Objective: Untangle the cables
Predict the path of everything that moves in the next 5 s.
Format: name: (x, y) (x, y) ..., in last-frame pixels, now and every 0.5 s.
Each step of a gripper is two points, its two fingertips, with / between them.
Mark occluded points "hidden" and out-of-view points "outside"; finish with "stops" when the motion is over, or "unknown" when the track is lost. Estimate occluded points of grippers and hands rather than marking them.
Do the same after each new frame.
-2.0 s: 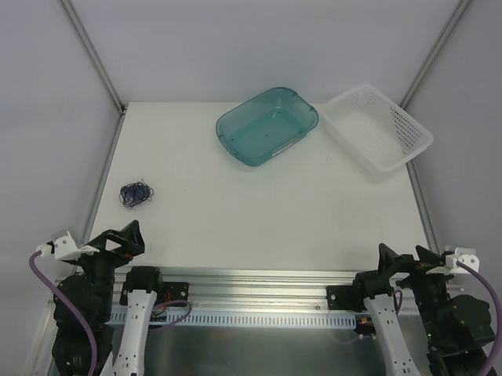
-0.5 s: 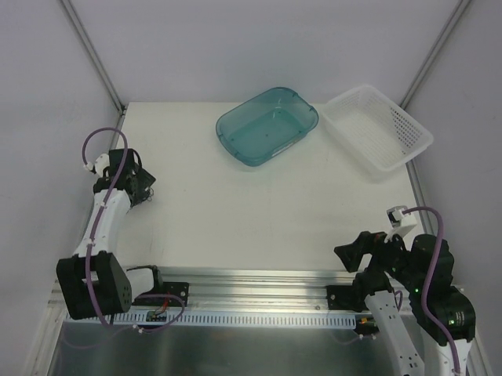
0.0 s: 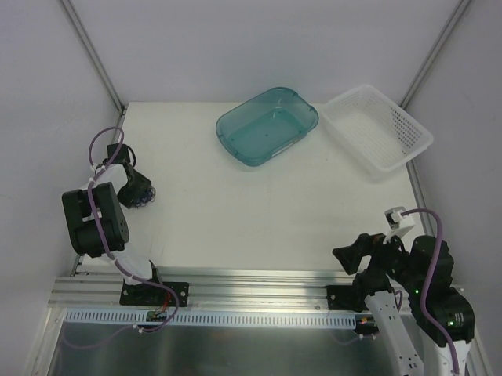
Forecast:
tangled bundle of dark cables: (138, 195) (194, 193) (226, 215) (248, 231) (256, 236) (259, 236) (248, 233) (234, 224) (212, 217) (198, 209) (183, 207)
single thin dark cable: (138, 195) (194, 193) (227, 215) (250, 231) (258, 236) (260, 235) (262, 228) (270, 219) (283, 205) (323, 194) (363, 212)
robot's left gripper: (135, 204)/(146, 192) (195, 198)/(196, 198) (237, 220)/(238, 220) (250, 239)/(251, 239) (260, 242)/(261, 243) (262, 242)/(264, 243) (246, 236)/(248, 236) (221, 226)/(225, 226) (197, 220)/(201, 218) (184, 213)/(188, 211) (173, 216)/(181, 211)
robot's right gripper: (335, 249)/(359, 244) (319, 238)/(339, 238) (283, 228)/(303, 224) (265, 221)/(274, 218) (265, 224)/(268, 222) (270, 225)/(270, 225) (305, 214)/(305, 214) (334, 213)/(334, 213) (359, 193)/(359, 193) (387, 168)/(387, 168) (365, 188)/(365, 188)

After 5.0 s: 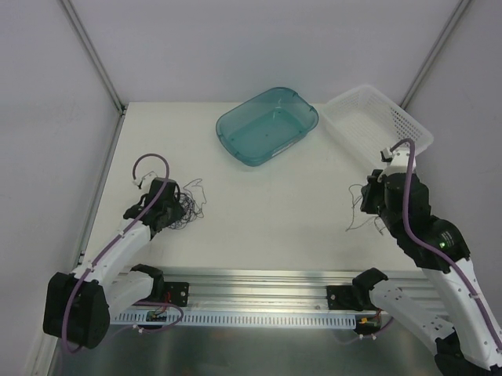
single thin dark cable: (366, 213) (320, 218) (288, 227) (274, 228) (278, 231) (276, 231) (274, 239) (276, 248) (276, 250) (276, 249) (268, 248)
robot's left gripper: (173, 216)/(181, 211) (188, 207)/(211, 198) (221, 215)/(243, 217) (229, 214)/(253, 219) (284, 199)/(300, 215) (299, 211)/(302, 214) (292, 214)/(293, 214) (289, 211)/(290, 211) (291, 211)/(292, 211) (291, 209)/(292, 209) (270, 203)/(270, 203)
robot's right gripper: (365, 188)/(365, 188) (324, 188)/(324, 188) (295, 207)/(300, 206) (301, 208)/(323, 205) (329, 213)/(355, 218) (327, 217)/(352, 222) (318, 218)/(331, 222) (306, 213)/(314, 216) (303, 207)/(308, 209) (304, 207)/(304, 207) (319, 211)/(319, 211)

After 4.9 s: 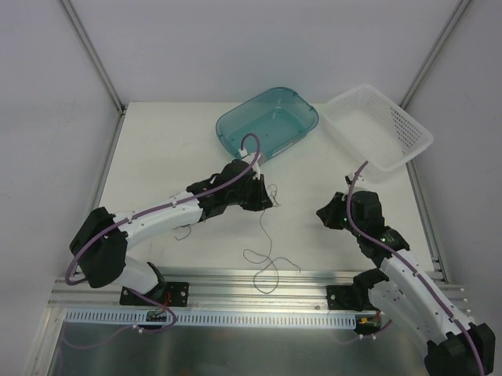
single thin dark cable: (268, 248) (265, 248) (266, 249) (267, 252) (267, 253) (268, 251) (268, 249) (256, 255) (253, 251) (257, 250) (259, 251)
robot's left gripper: (271, 204)/(272, 204) (261, 204)/(261, 204) (269, 209)/(270, 209) (274, 217)/(274, 217) (274, 218)/(275, 218) (272, 218)/(272, 218) (262, 220)/(262, 220) (249, 215)/(250, 215) (247, 213)/(247, 213) (257, 211)/(257, 211) (262, 215)/(262, 216)
robot's right gripper: (318, 211)/(318, 211) (313, 208)/(320, 208) (290, 210)/(297, 208) (287, 200)/(295, 200) (280, 206)/(288, 208) (284, 208)/(284, 208) (305, 199)/(305, 199) (329, 196)/(329, 196) (302, 202)/(306, 202) (282, 208)/(289, 208) (275, 201)/(286, 204)

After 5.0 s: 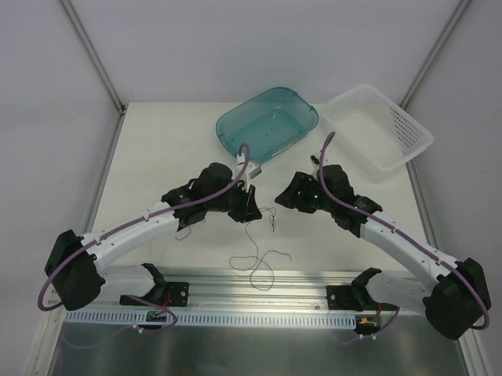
single thin dark cable: (259, 251) (259, 250) (259, 244) (256, 239) (256, 242) (265, 243) (264, 246) (260, 250) stops
robot's left gripper: (262, 215)/(262, 216) (262, 215)/(263, 215) (244, 202)/(244, 203) (232, 198)/(233, 198) (230, 209)/(231, 209) (239, 217)/(257, 223) (262, 213)/(274, 224) (272, 217)/(281, 226) (278, 225)/(279, 227) (275, 223)/(275, 224) (275, 223)/(276, 223)
robot's right gripper: (276, 200)/(287, 202) (274, 211)/(276, 212) (293, 207)/(293, 207) (302, 207)/(302, 207) (304, 206)/(304, 206) (299, 207)/(299, 207) (295, 206)/(295, 206) (288, 200)/(288, 200) (286, 201)/(286, 201) (293, 201)/(293, 201) (289, 211)/(289, 211)

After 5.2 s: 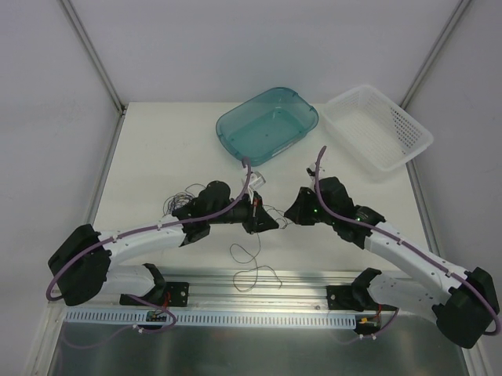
robot's left gripper: (279, 224)/(279, 224) (282, 232)/(282, 233) (281, 225)/(281, 226) (278, 220)/(279, 221) (277, 220)/(277, 220) (277, 221)/(278, 222) (276, 221)/(277, 222) (274, 218)/(274, 218) (274, 222)/(274, 222) (273, 223)/(274, 223) (269, 216)/(269, 216)
robot's right gripper: (285, 214)/(285, 214) (282, 209)/(282, 209) (272, 215)/(272, 214) (275, 209)/(288, 205) (287, 207)/(293, 204) (278, 210)/(283, 208) (278, 210)/(278, 210) (274, 214)/(274, 214) (271, 220)/(272, 220) (275, 223)/(289, 218) (279, 221)/(288, 216)

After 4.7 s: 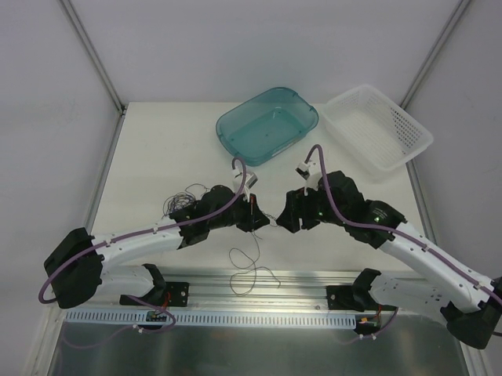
robot's left gripper: (269, 220)/(269, 220) (269, 217)/(269, 217) (268, 219)/(268, 219) (269, 219)/(269, 219) (269, 221)/(269, 221) (267, 220)/(268, 220) (258, 217)/(258, 217) (244, 216)/(245, 216) (243, 217)/(244, 217) (255, 219)/(256, 219) (258, 221)/(258, 221)
robot's right gripper: (278, 221)/(292, 214) (275, 228)/(282, 223) (271, 223)/(275, 219) (272, 219)/(277, 215) (273, 216)/(277, 213) (273, 216)/(273, 216) (273, 223)/(273, 223) (289, 219)/(289, 219) (271, 228)/(274, 226) (253, 224)/(258, 218) (260, 219)/(265, 212)

